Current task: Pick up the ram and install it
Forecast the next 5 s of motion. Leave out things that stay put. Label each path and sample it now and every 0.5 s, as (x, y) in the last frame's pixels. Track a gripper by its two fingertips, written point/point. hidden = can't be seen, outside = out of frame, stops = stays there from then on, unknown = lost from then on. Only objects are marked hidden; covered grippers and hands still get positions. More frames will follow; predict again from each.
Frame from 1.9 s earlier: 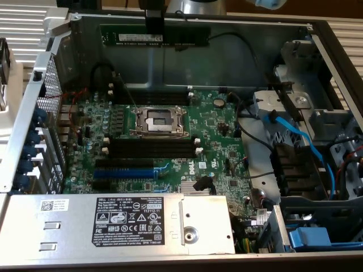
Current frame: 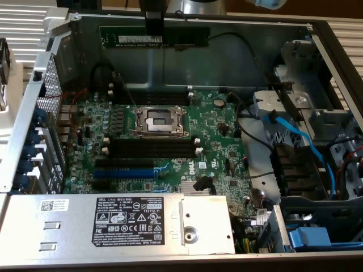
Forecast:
green RAM stick: (155, 37) (153, 38) (153, 39) (153, 40) (154, 41) (156, 44) (157, 46) (158, 48) (159, 51) (159, 53) (160, 56)
black robot gripper: (154, 35)/(154, 32) (153, 37)/(153, 33) (153, 38)/(153, 34) (153, 38)/(153, 35) (154, 39)/(154, 36) (156, 42)/(156, 39) (157, 45)/(157, 41) (158, 47)/(158, 44) (159, 49)/(159, 46) (159, 52)/(159, 49) (160, 54)/(160, 51)

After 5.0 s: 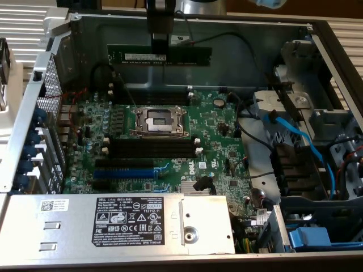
green RAM stick: (160, 56) (161, 60) (162, 64) (162, 69) (162, 71) (161, 72) (159, 74) (159, 78) (159, 82) (159, 86) (159, 90)
black robot gripper: (160, 54)/(160, 51) (162, 59)/(162, 55) (163, 63)/(163, 60) (163, 68)/(163, 64) (162, 69)/(162, 66) (161, 71)/(161, 68) (159, 74)/(159, 70) (159, 78)/(159, 74) (159, 82)/(159, 79) (159, 86)/(159, 83) (159, 90)/(159, 87)

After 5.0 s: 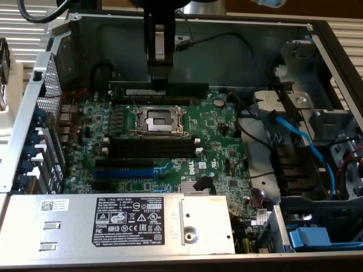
green RAM stick: (159, 90) (159, 93) (158, 97) (158, 102) (157, 107) (157, 111) (156, 115) (156, 120) (154, 124) (153, 126) (153, 129)
black robot gripper: (159, 90)/(159, 87) (159, 93)/(159, 90) (158, 97)/(158, 94) (158, 102)/(158, 99) (157, 107)/(157, 104) (157, 112)/(157, 108) (156, 116)/(156, 113) (155, 120)/(155, 117) (154, 124)/(154, 121) (153, 127)/(153, 124) (153, 130)/(153, 127)

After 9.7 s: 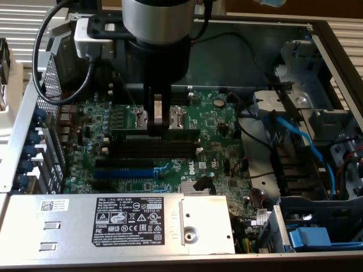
green RAM stick: (156, 135) (155, 136) (155, 137) (154, 138) (154, 139) (154, 139) stops
black robot gripper: (157, 137)/(157, 133) (156, 138)/(156, 134) (155, 139)/(155, 136) (155, 140)/(155, 136) (154, 141)/(154, 137) (154, 141)/(154, 138) stops

